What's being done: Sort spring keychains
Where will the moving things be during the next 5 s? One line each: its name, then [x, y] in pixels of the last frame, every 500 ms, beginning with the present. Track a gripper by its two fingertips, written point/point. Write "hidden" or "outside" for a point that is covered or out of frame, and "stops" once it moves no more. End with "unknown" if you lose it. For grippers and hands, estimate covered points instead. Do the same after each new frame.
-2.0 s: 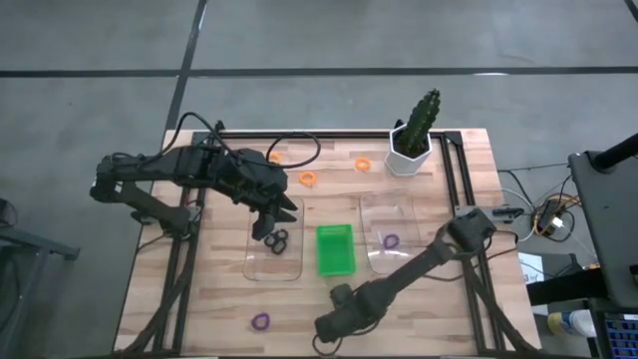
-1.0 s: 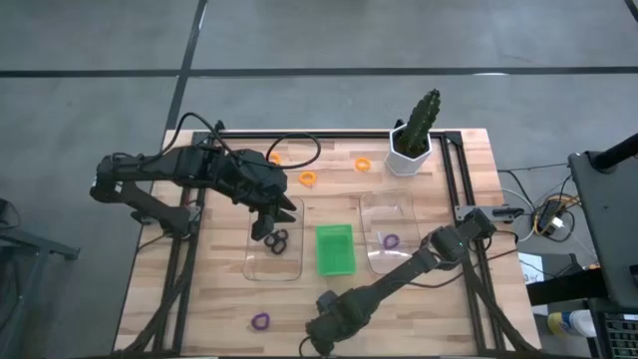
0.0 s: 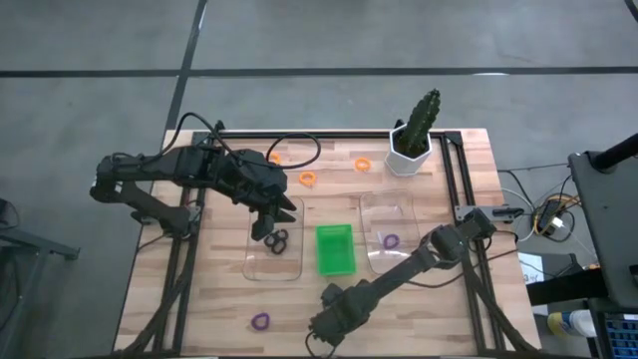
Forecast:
robot's left gripper: [294, 210]/[295, 220] [294, 211]/[294, 221] [294, 211]/[294, 220] [289, 212]/[289, 222] [282, 226]/[282, 236] [264, 268]/[261, 279] [247, 301]/[244, 313] [249, 310]/[249, 321] [257, 329]/[255, 339] [259, 321]/[258, 331] [266, 329]/[266, 329]
robot's right gripper: [344, 319]/[353, 309] [346, 318]/[347, 316] [330, 318]/[330, 318] [356, 275]/[356, 275] [387, 239]/[387, 239] [390, 240]/[390, 240] [373, 243]/[383, 234] [353, 239]/[362, 228] [349, 240]/[358, 229] stops

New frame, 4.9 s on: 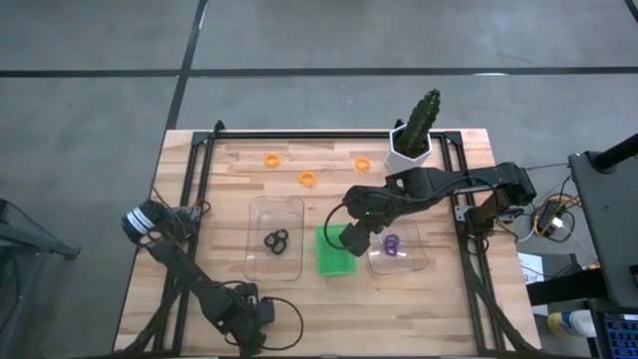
purple spring keychain: hidden hidden [290, 287] [280, 272] [287, 267] [296, 263] [300, 264] hidden hidden hidden hidden
robot's left gripper: [261, 324]/[261, 324] [284, 333]/[284, 333] [286, 301]/[286, 301] [278, 289]/[278, 289] [286, 279]/[286, 279] [293, 278]/[293, 278] [301, 277]/[301, 277] [284, 258]/[279, 266] [265, 222]/[259, 233] [262, 196]/[259, 211] [263, 191]/[262, 206]
robot's right gripper: [346, 240]/[355, 230] [352, 250]/[359, 238] [328, 275]/[325, 258] [301, 254]/[296, 234] [301, 266]/[294, 246] [297, 265]/[290, 245] [292, 260]/[291, 258] [300, 241]/[300, 240] [362, 203]/[362, 203] [382, 222]/[383, 221] [395, 237]/[396, 236]

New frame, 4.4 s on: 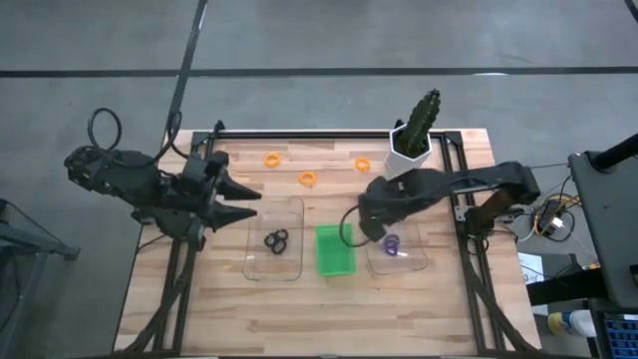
orange spring keychain: [272, 160] [272, 160] [272, 160] [272, 160] [272, 160] [272, 160] [272, 160] [272, 160] hidden [295, 117] [293, 132]
robot's left gripper: [262, 199]/[259, 213] [263, 194]/[261, 209] [268, 175]/[270, 189] [278, 133]/[286, 139] [269, 131]/[277, 136] [269, 145]/[276, 150] [270, 157]/[277, 162] [271, 163]/[276, 166] [279, 157]/[279, 157] [296, 128]/[296, 128] [288, 134]/[288, 134]
robot's right gripper: [384, 214]/[385, 214] [393, 236]/[394, 236] [388, 238]/[397, 230] [364, 217]/[374, 207] [363, 199]/[373, 188] [359, 189]/[370, 180] [357, 183]/[368, 175] [355, 183]/[367, 175] [355, 179]/[367, 171] [342, 162]/[353, 153] [323, 144]/[331, 128]

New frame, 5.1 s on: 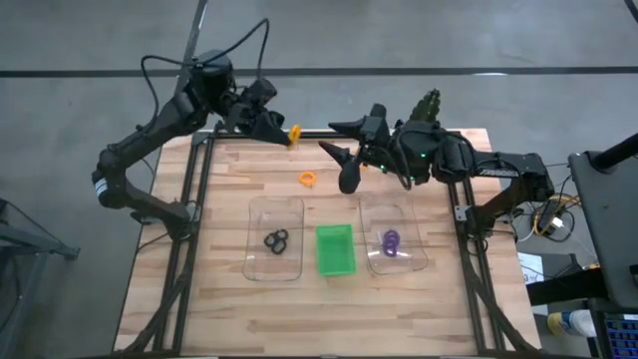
orange spring keychain: [293, 136] [294, 144] [295, 151] [294, 153] [296, 154] [300, 150] [313, 162] [330, 209] [336, 239] [333, 248] [331, 256]
robot's left gripper: [290, 141]/[290, 141] [304, 160]/[304, 160] [305, 162]/[305, 162] [290, 159]/[290, 159] [297, 164]/[297, 164] [299, 163]/[299, 163] [292, 137]/[287, 136] [291, 113]/[285, 112] [294, 108]/[289, 106] [294, 107]/[289, 105] [299, 111]/[295, 109]
robot's right gripper: [320, 142]/[329, 126] [308, 142]/[315, 126] [305, 147]/[306, 145] [304, 154]/[307, 140] [295, 156]/[298, 138] [297, 142]/[297, 141] [315, 141]/[315, 141] [335, 203]/[335, 203] [338, 248]/[338, 248] [336, 256]/[336, 254] [338, 243]/[341, 234]

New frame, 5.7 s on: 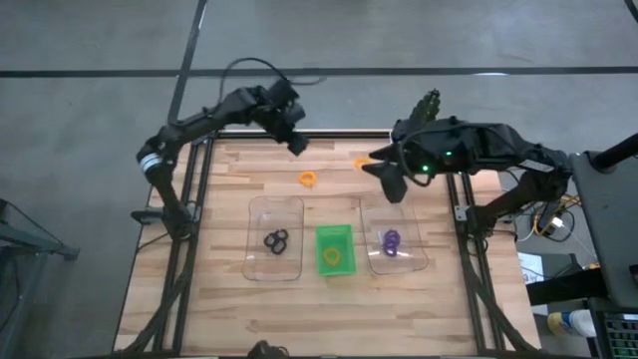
orange spring keychain: [308, 178] [308, 178] [308, 178] [308, 178] [313, 150] [317, 122] [322, 122] [326, 122] [327, 119] [330, 131] hidden
robot's left gripper: [299, 143]/[305, 148] [305, 167]/[310, 174] [304, 177]/[309, 184] [305, 180]/[307, 183] [311, 164]/[311, 164] [314, 122]/[314, 122] [317, 118]/[317, 118] [320, 118]/[320, 118] [320, 118]/[320, 118] [313, 111]/[316, 116] [303, 100]/[308, 105]
robot's right gripper: [362, 168]/[369, 157] [370, 163]/[376, 153] [370, 163]/[376, 153] [370, 163]/[376, 153] [371, 157]/[377, 146] [353, 147]/[362, 138] [327, 133]/[336, 124] [323, 129]/[332, 121] [323, 125]/[326, 123] [326, 137]/[329, 135] [339, 200]/[341, 198]

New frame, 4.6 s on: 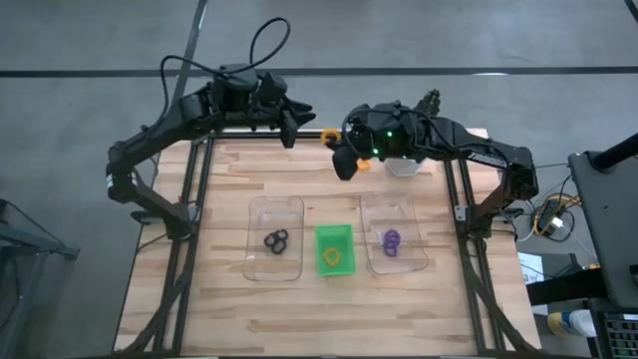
orange spring keychain: [331, 137] hidden hidden [338, 258] stops
robot's left gripper: [311, 109]/[315, 115] [303, 100]/[308, 105] [303, 100]/[308, 105] [303, 100]/[307, 105] [305, 97]/[310, 102] [319, 121]/[324, 125] [301, 129]/[305, 134] [282, 124]/[284, 128] stops
robot's right gripper: [327, 143]/[330, 140] [341, 212]/[343, 209] [339, 254]/[341, 251] [335, 261]/[341, 252] [341, 228]/[352, 214] [350, 195]/[362, 183] [341, 176]/[354, 165] [344, 170]/[355, 160] [346, 174]/[358, 165] [350, 173]/[362, 166] [354, 175]/[365, 169]

